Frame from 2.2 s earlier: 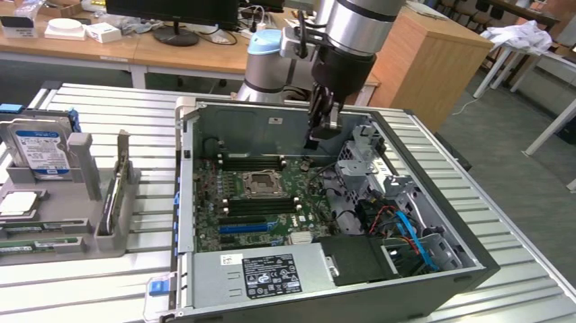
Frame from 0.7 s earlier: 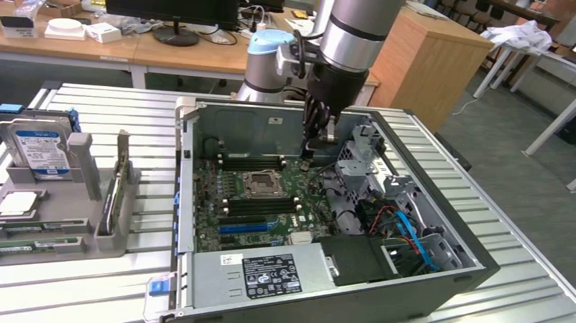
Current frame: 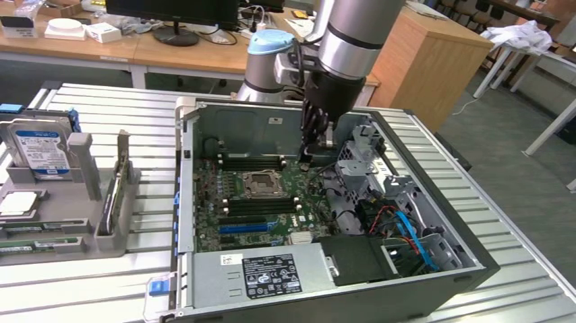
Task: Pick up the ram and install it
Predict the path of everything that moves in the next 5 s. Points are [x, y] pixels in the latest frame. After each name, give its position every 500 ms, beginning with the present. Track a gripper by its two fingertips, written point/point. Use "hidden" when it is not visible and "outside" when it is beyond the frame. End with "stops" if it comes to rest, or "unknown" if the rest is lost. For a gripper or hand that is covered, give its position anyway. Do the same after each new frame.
gripper: [303, 161]/[303, 161] [302, 165]/[302, 165] [300, 168]/[300, 168] [299, 172]/[299, 172] [298, 176]/[298, 176] [297, 179]/[297, 179] [295, 183]/[296, 183] [294, 186]/[294, 186] [293, 189]/[293, 189] [292, 192]/[292, 193] [291, 196]/[291, 196]

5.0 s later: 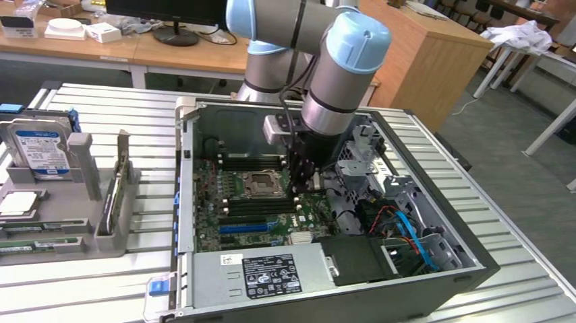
gripper: [291, 196]/[291, 196] [290, 198]/[290, 198] [290, 198]/[290, 198] [290, 198]/[290, 198] [292, 191]/[292, 191] [295, 183]/[295, 183] [298, 174]/[298, 174] [301, 165]/[301, 165] [304, 155]/[304, 155] [307, 147]/[307, 147] [308, 143]/[308, 143]

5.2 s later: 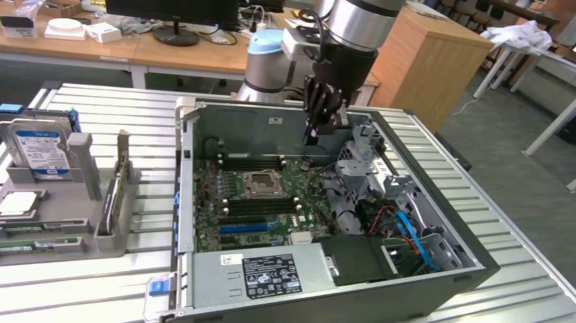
gripper: [308, 143]/[308, 143] [306, 143]/[306, 143] [299, 144]/[299, 144] [298, 148]/[298, 148] [296, 152]/[296, 153] [295, 157]/[295, 157] [294, 161]/[294, 161] [293, 165]/[293, 165] [292, 169]/[292, 169] [291, 174]/[291, 174] [290, 178]/[290, 178]

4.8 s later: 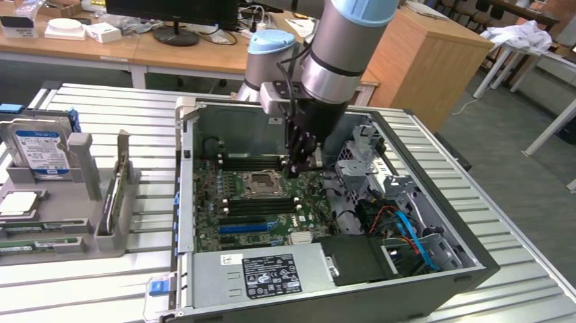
gripper: [290, 176]/[290, 176] [289, 180]/[289, 180] [288, 184]/[288, 184] [287, 188]/[287, 188] [286, 192]/[286, 192] [285, 196]/[286, 196] [285, 199]/[285, 199] [285, 200]/[285, 200] [285, 197]/[285, 198] [288, 189]/[288, 189] [290, 181]/[291, 181]

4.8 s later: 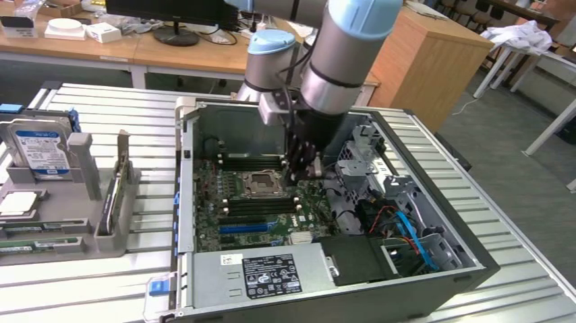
gripper: [289, 184]/[289, 184] [292, 175]/[292, 175] [295, 166]/[295, 166] [299, 156]/[299, 156] [302, 145]/[302, 146] [305, 137]/[305, 137] [305, 137]/[305, 137] [303, 140]/[304, 141] [302, 145]/[302, 145] [301, 149]/[301, 149] [299, 154]/[299, 154]

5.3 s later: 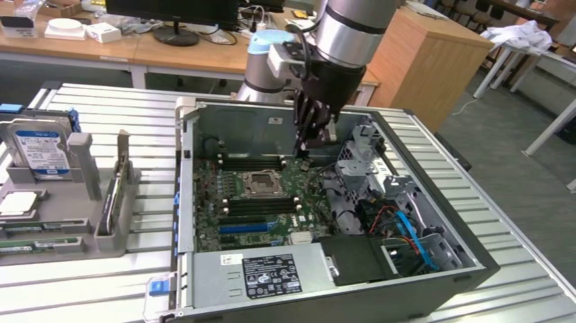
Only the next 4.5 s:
gripper: [299, 156]/[299, 156] [297, 160]/[297, 160] [296, 164]/[296, 164] [295, 168]/[295, 168] [294, 172]/[294, 172] [293, 176]/[293, 177] [292, 180]/[292, 180] [291, 184]/[291, 184] [290, 188]/[290, 188] [289, 189]/[289, 189]

